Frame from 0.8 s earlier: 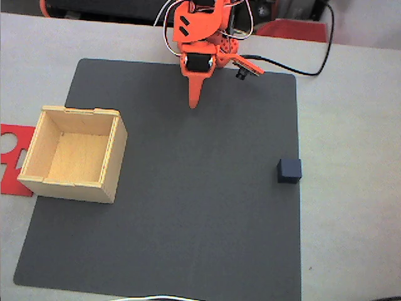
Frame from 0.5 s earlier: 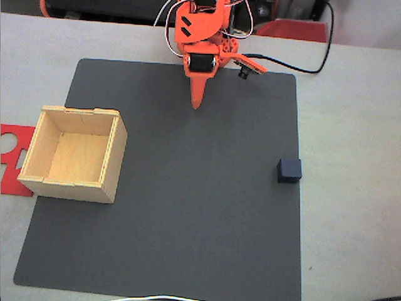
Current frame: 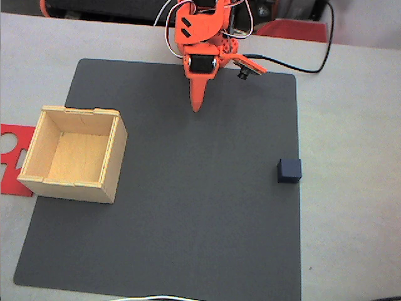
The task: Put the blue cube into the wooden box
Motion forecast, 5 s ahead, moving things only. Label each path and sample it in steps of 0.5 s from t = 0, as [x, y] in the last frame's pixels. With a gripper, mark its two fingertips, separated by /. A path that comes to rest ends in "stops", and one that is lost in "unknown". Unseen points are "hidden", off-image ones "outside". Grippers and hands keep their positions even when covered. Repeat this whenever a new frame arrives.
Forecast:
dark blue cube: [289, 171] [289, 171] [289, 171] [289, 171] [289, 171] [289, 171] [289, 171] [288, 171] [279, 177] [239, 173] [180, 161]
gripper: [194, 110]/[195, 112] [186, 141]/[189, 155] [214, 169]/[237, 185] [238, 183]/[266, 191] [280, 172]/[310, 176] [277, 157]/[306, 165] [269, 158]/[303, 167] [266, 158]/[299, 167] [265, 163]/[280, 166] [264, 171]/[279, 175] [253, 174]/[267, 180]

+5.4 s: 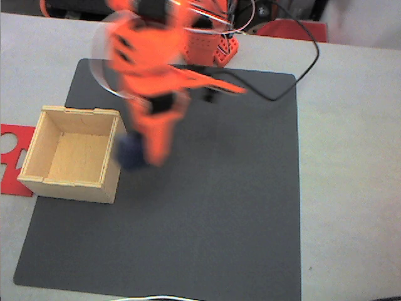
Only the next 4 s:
dark blue cube: [133, 151] [46, 113] [60, 140] [73, 153] [80, 157] stops
gripper: [133, 145]/[139, 156] [62, 115]/[59, 127] [75, 137]/[72, 149] [86, 148]/[84, 160] [88, 147]/[84, 169] [86, 136]/[86, 137] outside outside [179, 67]/[179, 67]

